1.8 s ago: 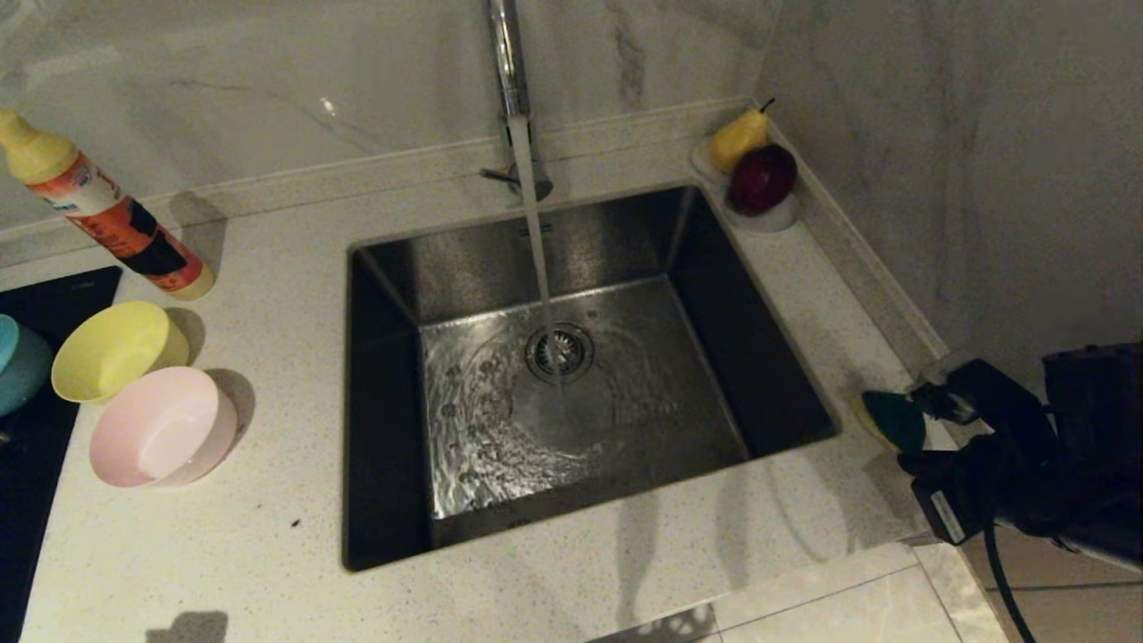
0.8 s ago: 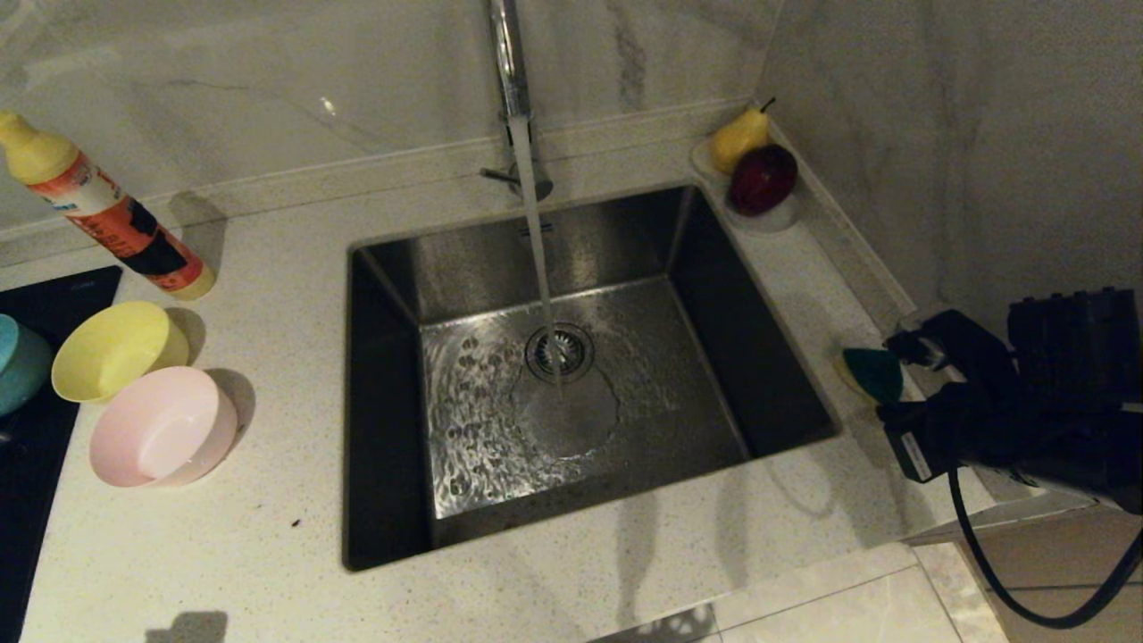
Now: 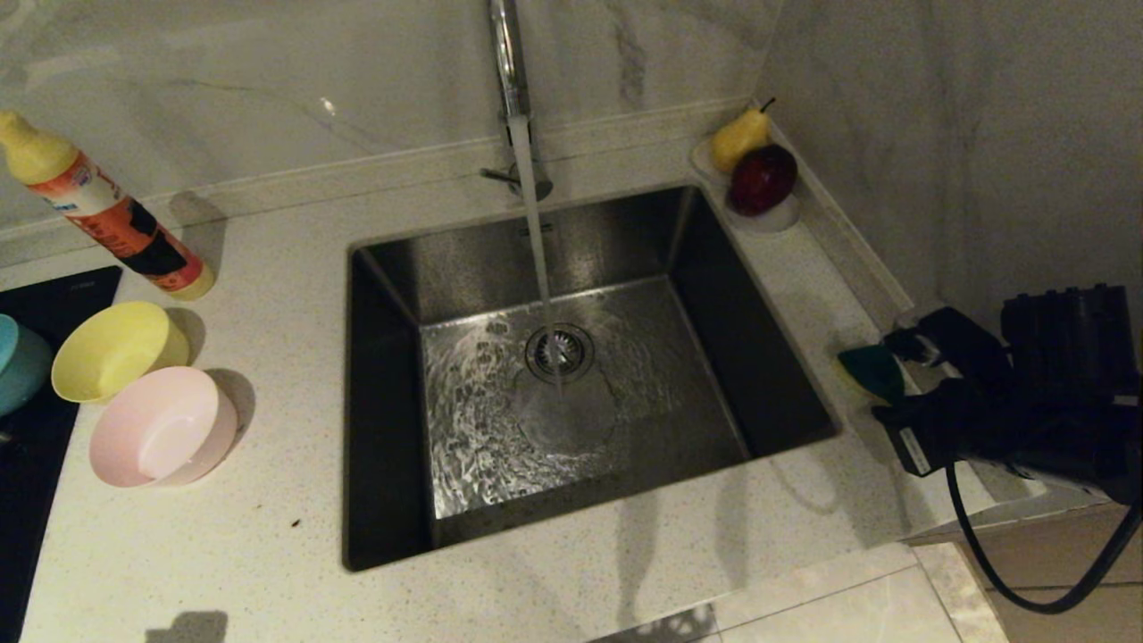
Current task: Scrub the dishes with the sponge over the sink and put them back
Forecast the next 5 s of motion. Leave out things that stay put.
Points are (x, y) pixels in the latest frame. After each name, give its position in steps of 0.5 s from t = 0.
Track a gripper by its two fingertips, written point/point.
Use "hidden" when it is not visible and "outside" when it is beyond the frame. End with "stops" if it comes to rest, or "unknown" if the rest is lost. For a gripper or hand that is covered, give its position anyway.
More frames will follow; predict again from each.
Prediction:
robot's right gripper: (869, 417)/(883, 410) (849, 424)/(905, 395) (844, 414)/(918, 378) (885, 378)/(926, 360) (1023, 380)/(1025, 379) outside outside outside stops

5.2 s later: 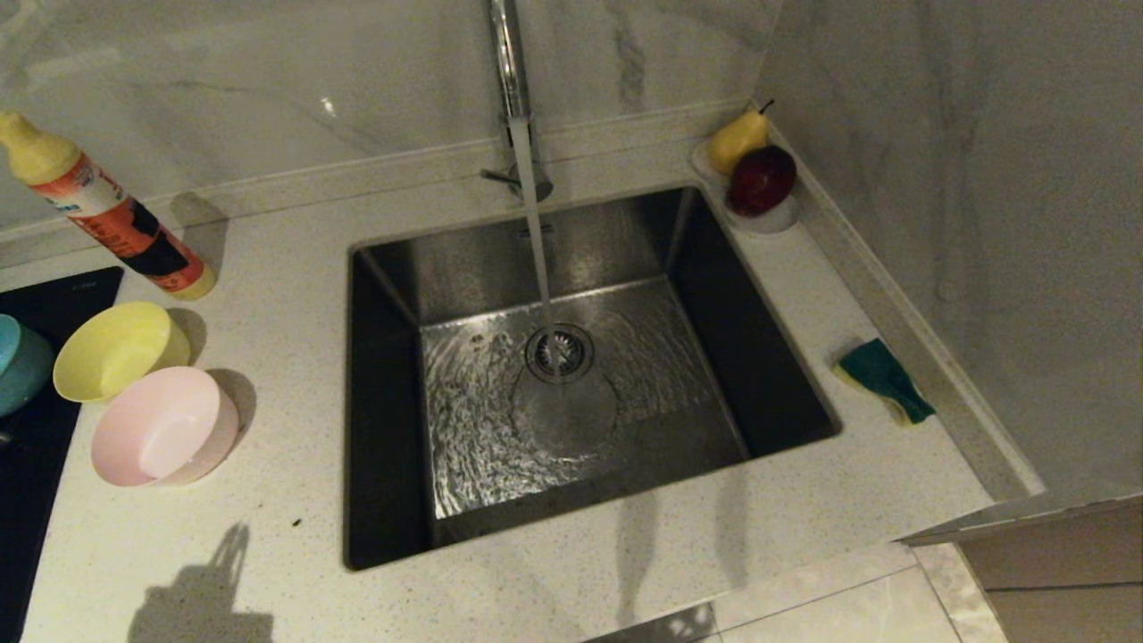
robot's left gripper: outside outside (270, 161)/(270, 160) (434, 199)/(435, 198) (464, 204)/(465, 203) (479, 191)/(480, 190) (477, 181)/(477, 180) (484, 176)/(484, 175) (484, 202)/(485, 202) (486, 174)/(487, 173) (492, 184)/(493, 183)

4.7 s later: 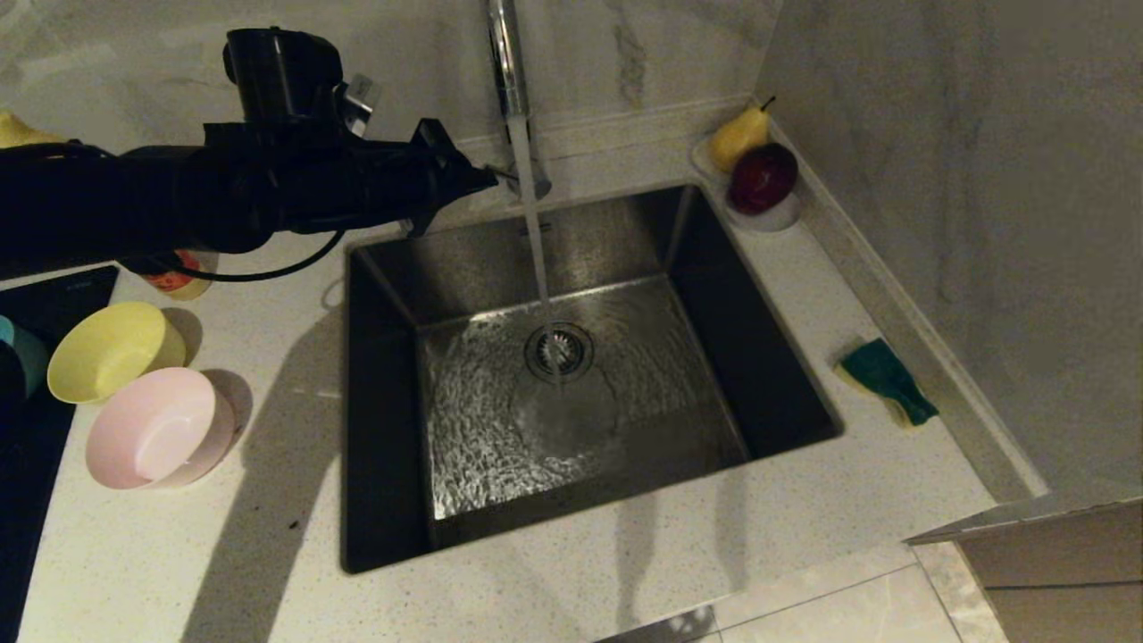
robot's left gripper: (489, 180)/(490, 179) (494, 181)/(495, 180) (491, 175)/(491, 174) (490, 163)/(490, 163) (486, 146)/(486, 145) (480, 150)/(481, 150) (458, 117)/(459, 116) (491, 103)/(492, 102) (512, 139)/(512, 138) (510, 156)/(510, 155) (487, 159)/(487, 158)

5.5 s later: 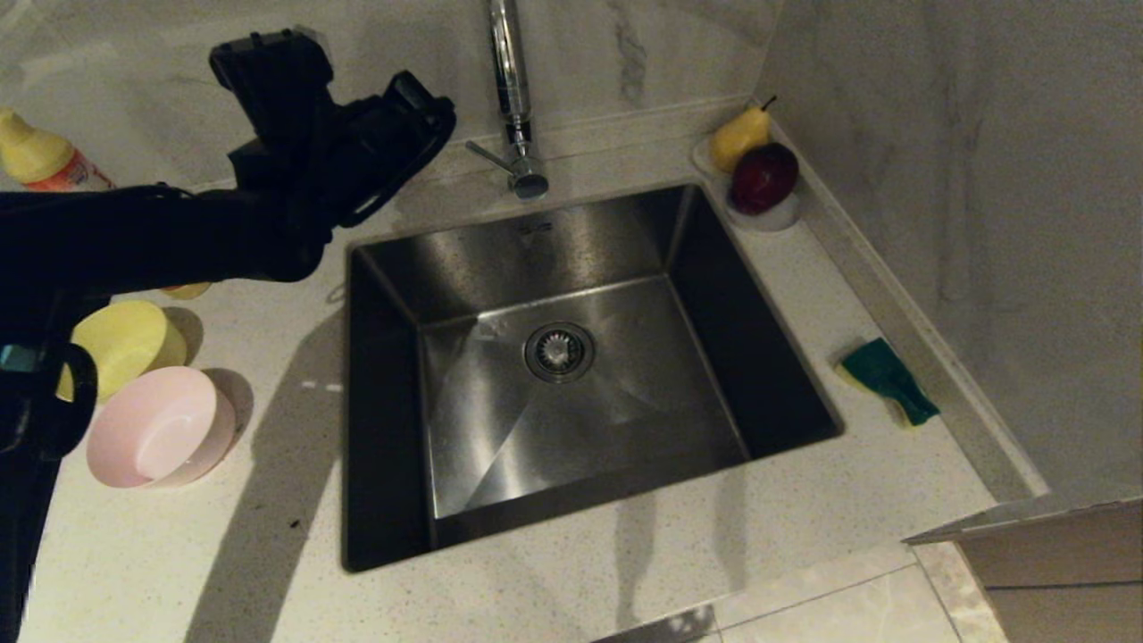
robot's left gripper: (451, 104)/(452, 103) outside (113, 43)/(115, 42) outside outside outside outside outside outside (12, 340)/(14, 339) (0, 369)/(62, 331)

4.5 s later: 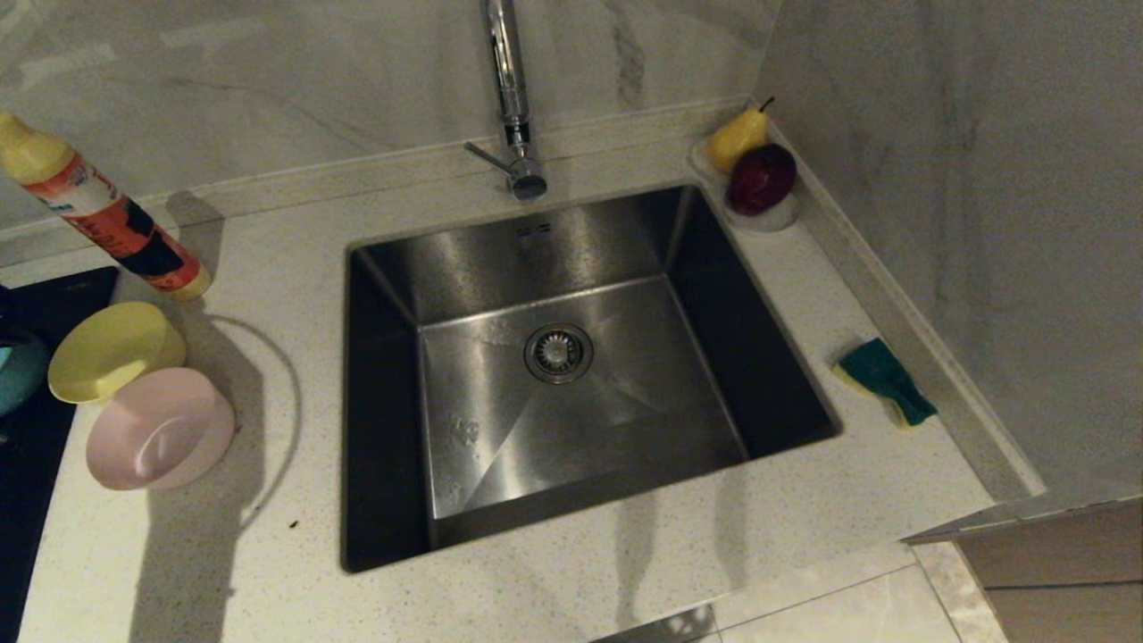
yellow bowl: (118, 354) (118, 354) (118, 354) (118, 354) (118, 354) (111, 358) (98, 358) (83, 335) (53, 288) (47, 279) (54, 316)
robot's left gripper: (14, 340)/(18, 338) outside/(64, 332) outside/(89, 350) outside/(100, 371) (6, 440)/(108, 379) (25, 426)/(85, 391) (45, 401)/(47, 400) (20, 360)/(21, 359) outside outside outside

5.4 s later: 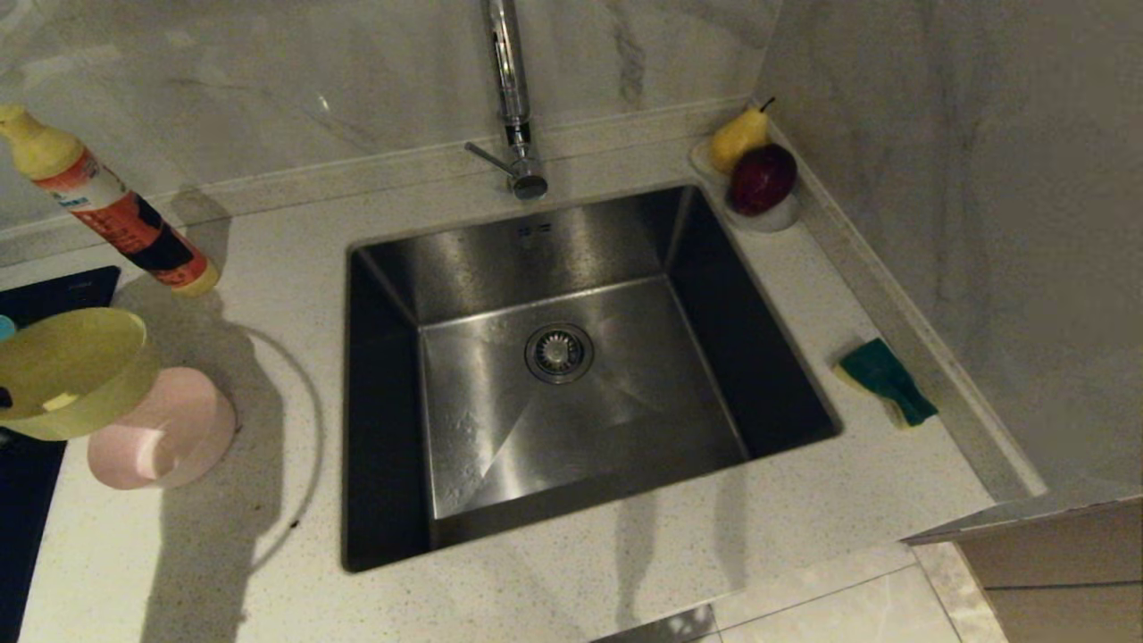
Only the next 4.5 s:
yellow bowl: (71, 373) (95, 398) (112, 406) (129, 412) (134, 422) (117, 432) (88, 448) stops
pink bowl: (163, 429) (163, 429) (163, 428) (163, 427) (163, 427) (144, 435) (113, 453) stops
robot's left gripper: outside (31, 429)/(33, 428) (60, 429)/(61, 428) (72, 437)/(73, 436) (81, 448)/(82, 447) (60, 455)/(62, 454) (23, 475)/(24, 474) (32, 475)/(34, 474) outside/(54, 441) outside

